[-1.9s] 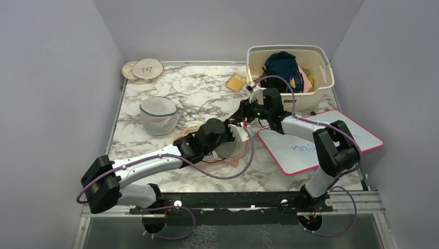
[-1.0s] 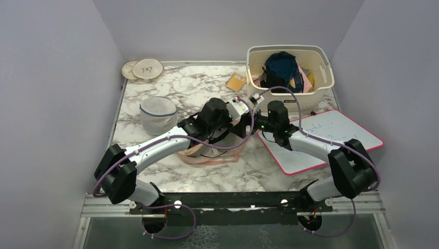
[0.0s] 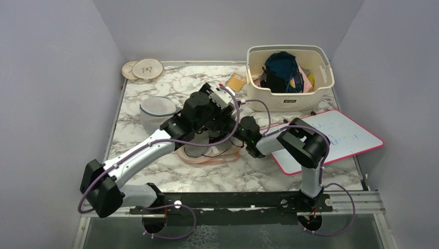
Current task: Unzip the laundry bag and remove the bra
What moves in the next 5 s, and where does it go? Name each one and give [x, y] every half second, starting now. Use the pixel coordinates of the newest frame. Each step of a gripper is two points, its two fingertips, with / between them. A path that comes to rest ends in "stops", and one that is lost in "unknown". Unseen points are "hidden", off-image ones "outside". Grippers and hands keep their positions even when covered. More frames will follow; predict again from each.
peach patterned mesh laundry bag: [210, 136] [209, 125] [209, 127] [210, 127] [213, 127] stops
grey bra with black straps: [209, 143] [210, 142] [211, 141] [212, 142] [216, 140] [220, 138] [221, 138] [218, 138] [216, 135] [225, 120] [238, 88]
robot's left gripper: [211, 94]/[225, 107] [205, 93]/[221, 106] [204, 94]/[220, 106] [200, 93]/[216, 104] [199, 93]/[216, 104] [199, 93]/[216, 104] [199, 93]/[216, 104] [200, 94]/[216, 105] [200, 94]/[216, 105] [198, 94]/[215, 104] [185, 91]/[204, 98]
robot's right gripper: [200, 122]/[206, 123] [193, 96]/[201, 100] [206, 107]/[218, 107] [217, 129]/[229, 124] [223, 134]/[238, 131] [231, 131]/[247, 129] [230, 130]/[243, 128] [235, 129]/[236, 129] [234, 122]/[234, 121] [239, 105]/[239, 104] [254, 73]/[255, 73]

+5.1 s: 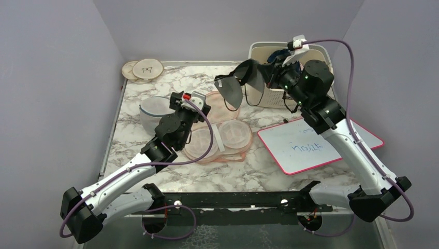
grey bra with black straps: [240, 83] [264, 59] [272, 50] [276, 69] stops
robot's left gripper: [185, 91]/[203, 98] [184, 91]/[202, 98] [183, 91]/[202, 98] [184, 91]/[203, 98] [185, 91]/[203, 98] [185, 91]/[203, 99] [182, 90]/[201, 97] [181, 90]/[200, 96] [180, 89]/[201, 96] [190, 93]/[211, 103] [195, 85]/[209, 91]
robot's right gripper: [259, 66]/[259, 65] [282, 34]/[283, 34] [285, 31]/[286, 31] [298, 62]/[298, 62] [306, 59]/[313, 62] [227, 84]/[239, 78] [215, 94]/[228, 86] [221, 96]/[232, 89] [215, 88]/[229, 80] [240, 98]/[261, 88] [252, 100]/[274, 90]

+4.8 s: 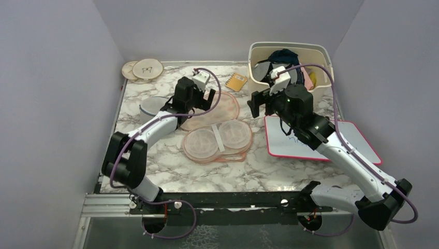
peach patterned mesh laundry bag: [215, 127] [215, 127] [215, 127] [215, 126] [215, 127] [217, 133] [217, 140] [217, 146] stops
robot's left gripper: [192, 91]/[211, 99] [199, 87]/[208, 93] [201, 94]/[208, 99] [206, 96]/[207, 97] [204, 92]/[206, 93] [214, 107]/[216, 108] [215, 125]/[217, 126] [220, 148]/[222, 149] [217, 154]/[222, 158] [193, 113]/[214, 121] [138, 56]/[170, 59]
robot's right gripper: [248, 101]/[269, 92] [252, 99]/[274, 89] [250, 101]/[271, 90] [249, 102]/[269, 90] [249, 102]/[269, 91] [249, 101]/[270, 91] [254, 99]/[276, 91] [254, 98]/[276, 91] [251, 100]/[273, 92] [251, 101]/[272, 93] [268, 87]/[292, 80]

